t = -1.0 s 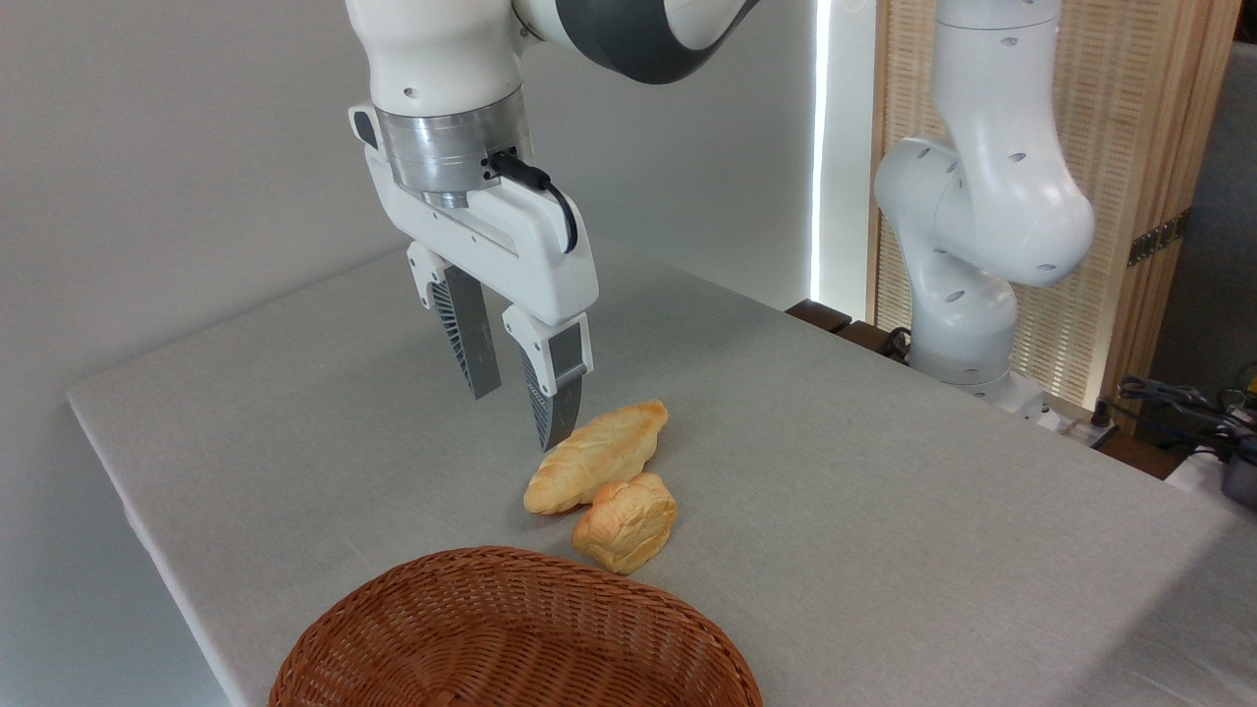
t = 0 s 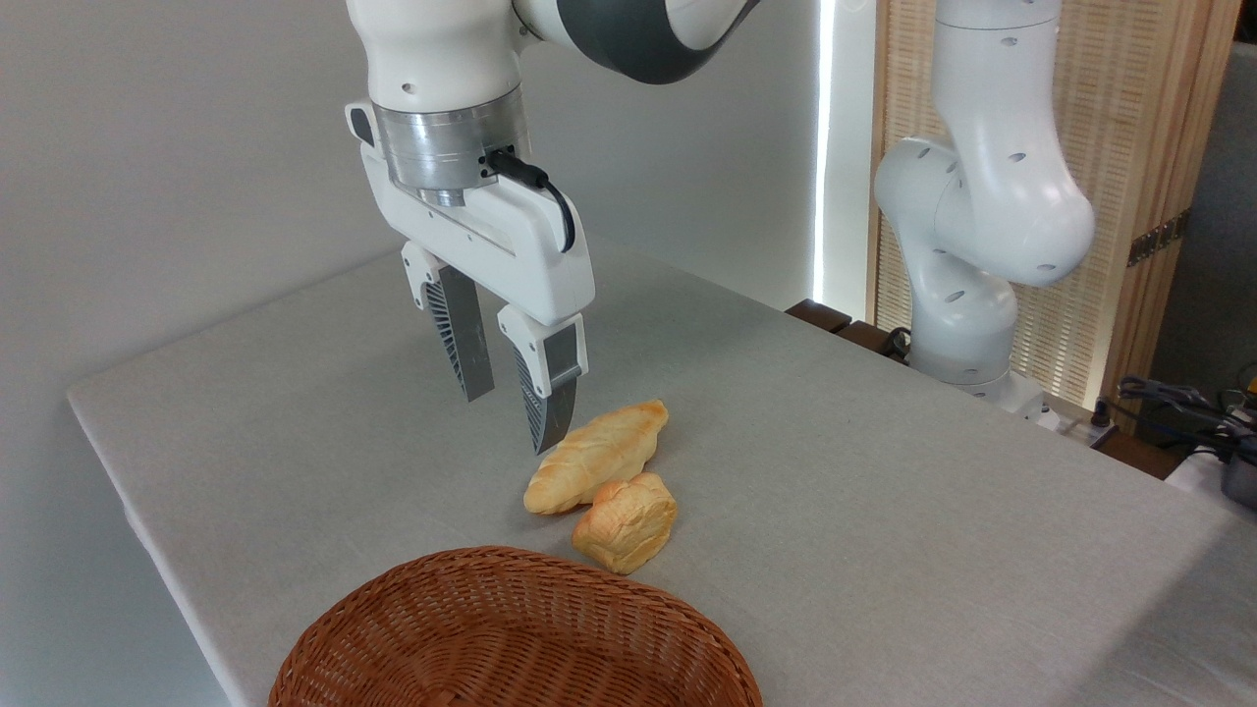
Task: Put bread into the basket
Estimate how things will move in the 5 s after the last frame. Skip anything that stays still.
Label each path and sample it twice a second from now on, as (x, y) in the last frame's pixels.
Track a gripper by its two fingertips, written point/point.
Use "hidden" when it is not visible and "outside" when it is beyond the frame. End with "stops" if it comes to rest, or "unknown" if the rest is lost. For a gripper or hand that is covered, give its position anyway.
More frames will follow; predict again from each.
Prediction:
robot gripper: (479, 397)/(548, 450) (473, 399)/(542, 452) (473, 399)/(542, 454) (473, 399)/(542, 454) (473, 399)/(542, 454) (478, 405)/(547, 460) (503, 439)/(572, 493) (527, 473)/(598, 526) (559, 498)/(629, 550) (590, 506)/(658, 558) (601, 511)/(658, 555)

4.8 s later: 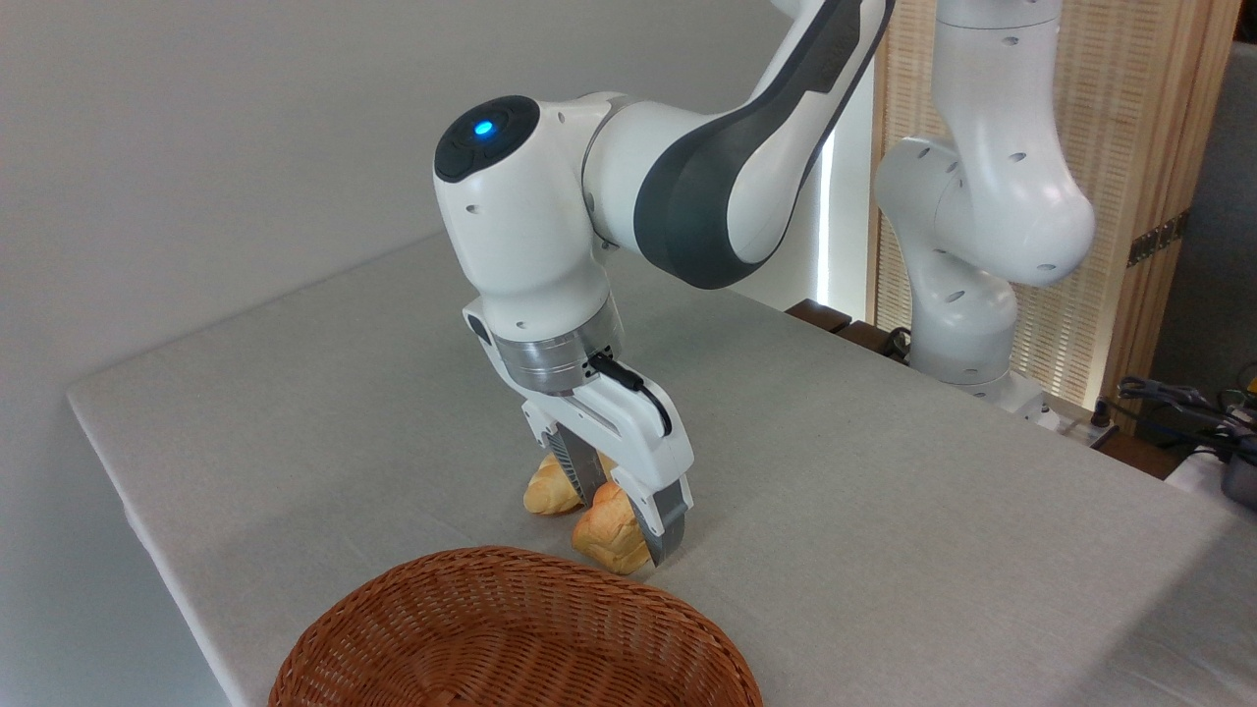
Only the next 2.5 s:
round bread roll: (625, 524) (623, 524) (559, 449) hidden hidden hidden
robot gripper: (597, 509)/(664, 562) (607, 515)/(650, 546) (545, 436)/(588, 474) (493, 426)/(542, 472) (446, 462)/(505, 516) (418, 483)/(483, 542)

